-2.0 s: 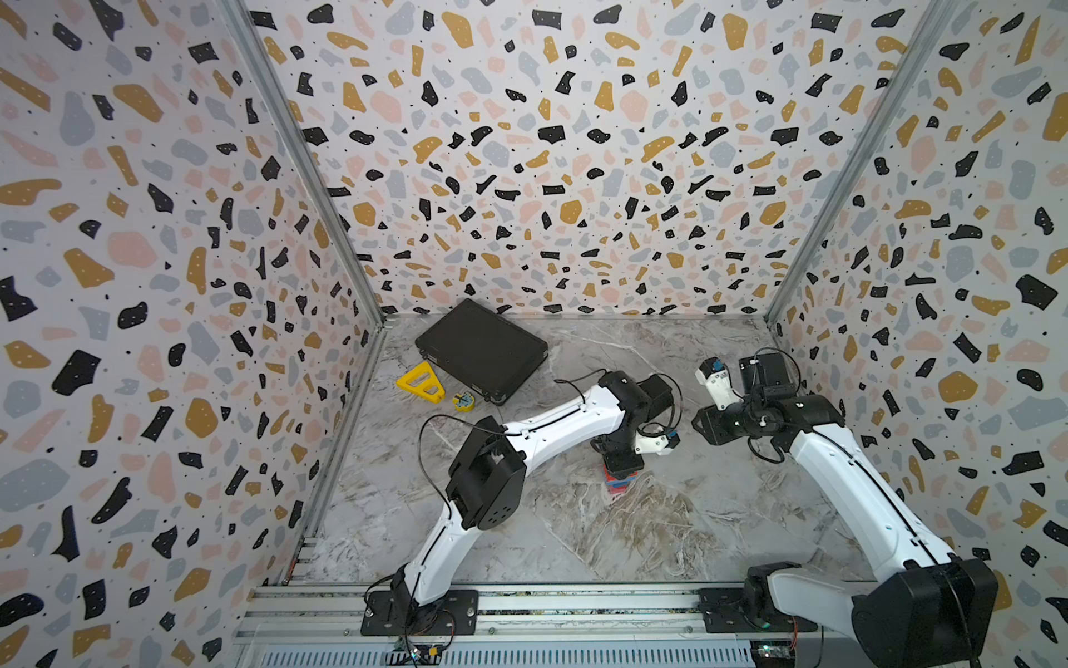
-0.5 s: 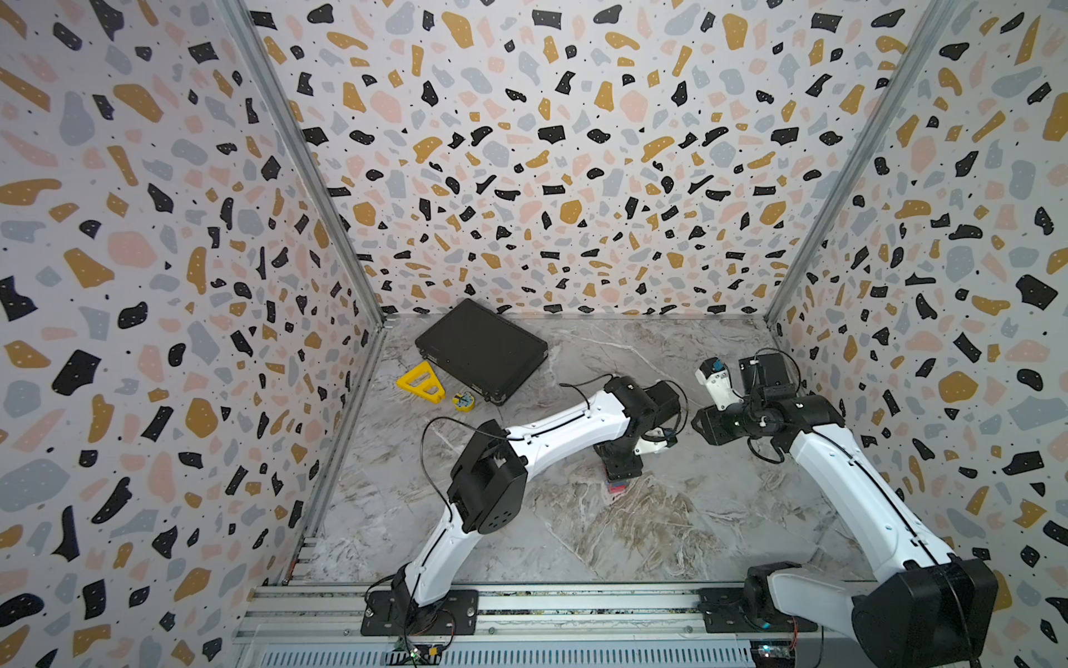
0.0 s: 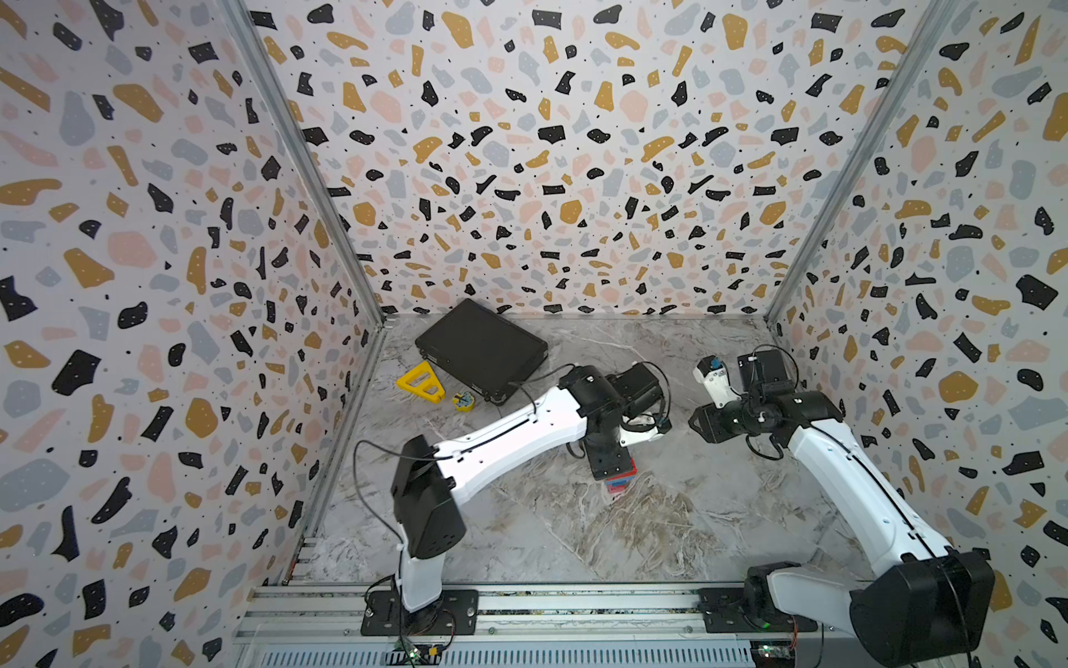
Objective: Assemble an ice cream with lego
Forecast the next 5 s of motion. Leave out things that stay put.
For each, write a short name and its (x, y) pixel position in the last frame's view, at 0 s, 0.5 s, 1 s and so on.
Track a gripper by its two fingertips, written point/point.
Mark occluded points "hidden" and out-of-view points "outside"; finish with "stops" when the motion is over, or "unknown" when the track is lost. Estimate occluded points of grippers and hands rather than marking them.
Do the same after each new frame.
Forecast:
orange round lego piece: hidden (597, 423) (597, 423) (597, 423) (597, 423) (597, 423) (597, 423) (600, 417) (605, 407) (610, 398) (620, 431)
left gripper: (609, 464)/(616, 478) (552, 459)/(564, 473) (527, 448)/(537, 458) (532, 445)/(546, 454) (535, 444)/(550, 453) stops
right gripper: (696, 433)/(691, 419) (654, 416)/(641, 406) (614, 431)/(611, 416) (606, 427)/(604, 413) (602, 425)/(601, 412) (602, 424)/(601, 412) (602, 424)/(601, 412) (606, 420)/(604, 408) (611, 413)/(610, 400) (617, 405)/(615, 392) (629, 439)/(625, 425)

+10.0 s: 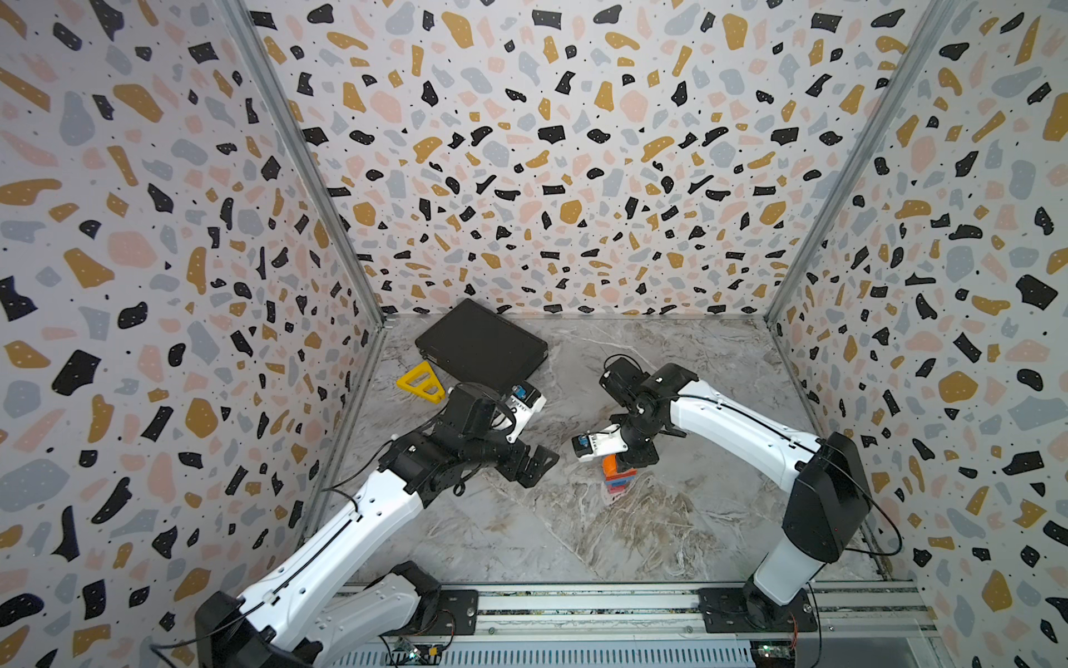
right gripper: (621, 469)/(617, 456) (621, 469)/(617, 456) (622, 471)/(619, 453) (633, 460)/(631, 443) (650, 503)/(658, 480) (624, 514)/(649, 496) (607, 509)/(643, 496) (605, 500)/(645, 491) (604, 488)/(641, 483) stops

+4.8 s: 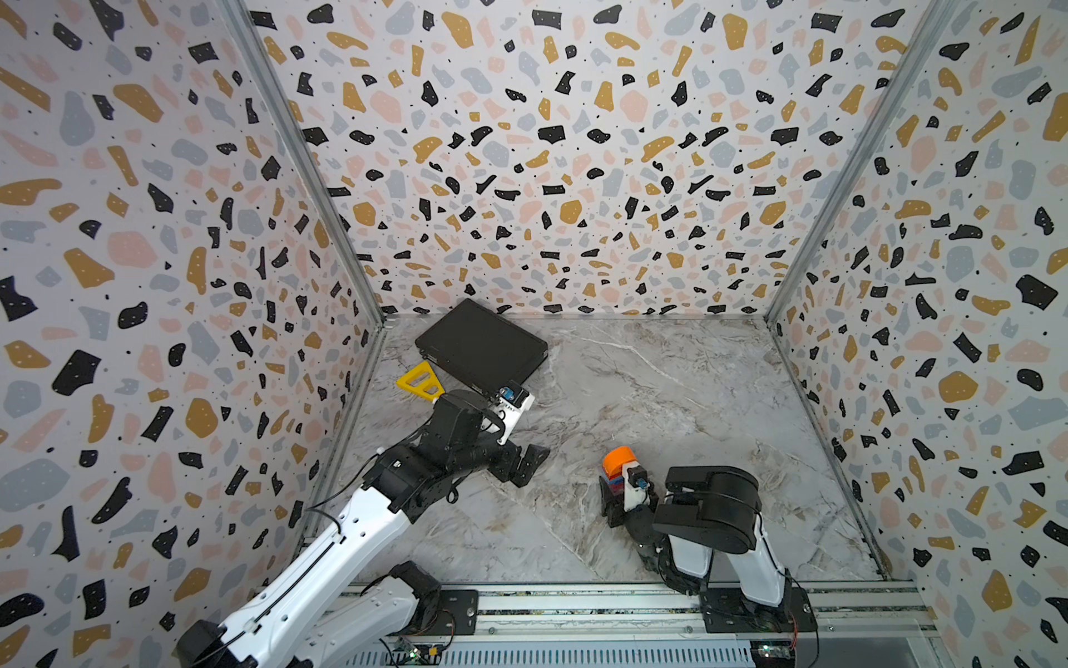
orange round lego piece: (619, 459) (620, 458) (615, 453) (610, 424) hidden hidden hidden hidden hidden hidden (609, 429)
red, blue and pink lego stack: (617, 479) (618, 478) (615, 474) (613, 448) hidden hidden hidden hidden (612, 458) stops
left gripper: (531, 444)/(549, 449) (531, 444)/(549, 449) (528, 444)/(546, 448) (523, 444)/(540, 449) (521, 444)/(538, 449) (522, 443)/(537, 448) (524, 444)/(538, 449) (526, 445)/(540, 451) (526, 445)/(540, 452) (481, 430)/(514, 433) (417, 408)/(477, 408)
right gripper: (602, 481)/(637, 478) (606, 480)/(635, 477) (605, 478)/(632, 473) (602, 456)/(628, 449) (601, 442)/(626, 436) (599, 444)/(623, 439) (598, 451)/(622, 446) (599, 457)/(624, 452) (599, 460)/(627, 455) (640, 455)/(678, 450) (705, 450)/(752, 447)

